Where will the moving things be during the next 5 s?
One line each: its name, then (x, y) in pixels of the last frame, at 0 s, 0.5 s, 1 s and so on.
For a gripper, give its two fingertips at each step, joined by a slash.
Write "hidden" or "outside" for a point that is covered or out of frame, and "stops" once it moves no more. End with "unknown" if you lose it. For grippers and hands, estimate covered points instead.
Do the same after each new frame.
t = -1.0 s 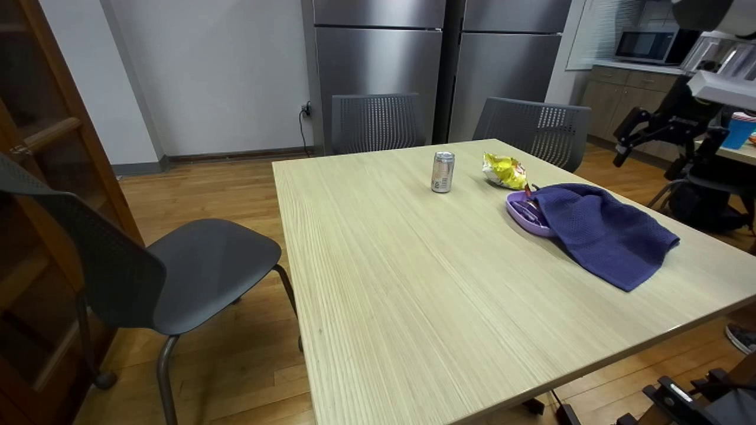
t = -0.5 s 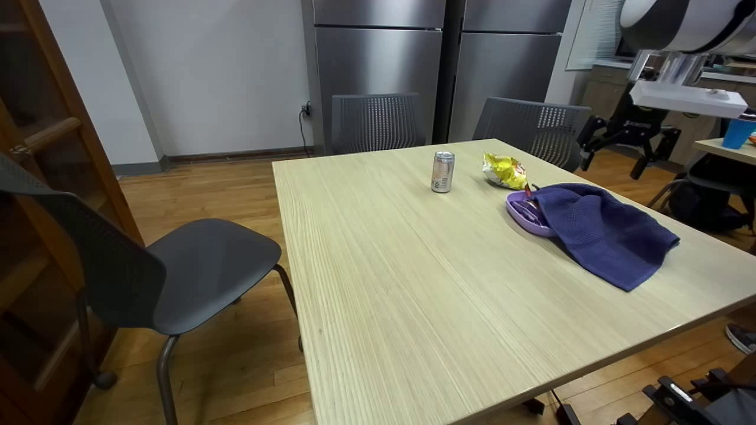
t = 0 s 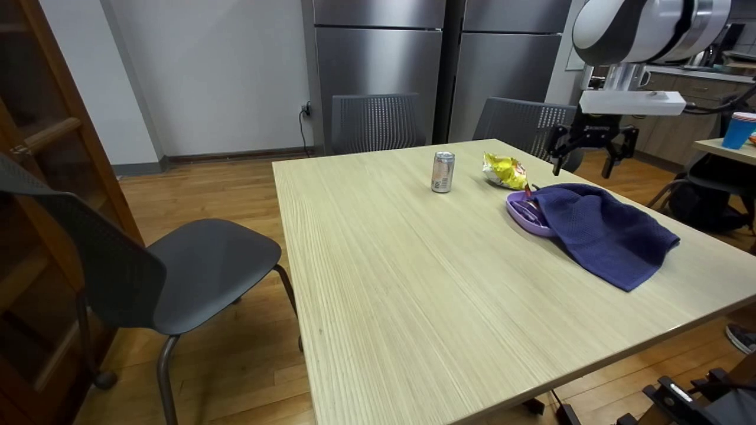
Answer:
dark blue towel: (607, 231) (607, 231) (607, 231) (607, 231) (607, 231) (608, 231) (608, 231) (608, 231) (601, 230) (588, 228) (577, 225)
gripper: (602, 176)/(558, 175) (587, 183)/(544, 183) (576, 189)/(535, 190) (571, 193)/(531, 195) (574, 196)/(534, 199) (577, 196)/(537, 200) (567, 202)/(544, 204) (553, 203)/(552, 203) (543, 198)/(542, 198) (526, 190)/(525, 190) (514, 183)/(513, 184)

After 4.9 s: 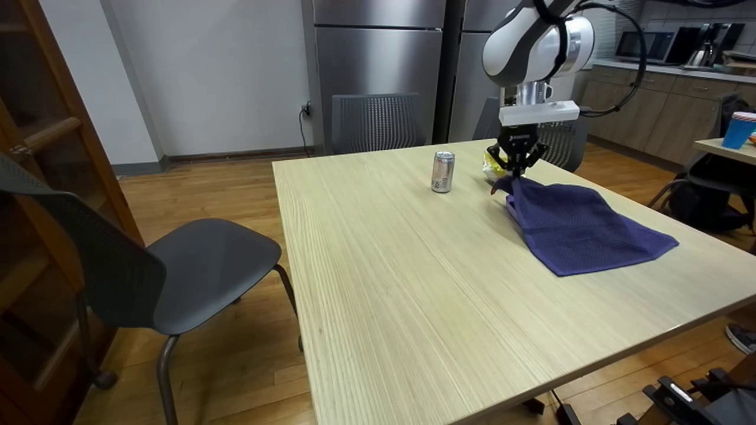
dark blue towel: (579, 226) (567, 222) (560, 221) stops
gripper: (516, 184)/(514, 185) (503, 178)/(502, 178) (494, 176)/(493, 176) (493, 179)/(492, 180) (506, 181)/(485, 184) (516, 174)/(480, 178) (526, 164)/(488, 167) (540, 156)/(500, 159) (547, 152)/(504, 154) (552, 150)/(508, 152) (554, 150)/(509, 152)

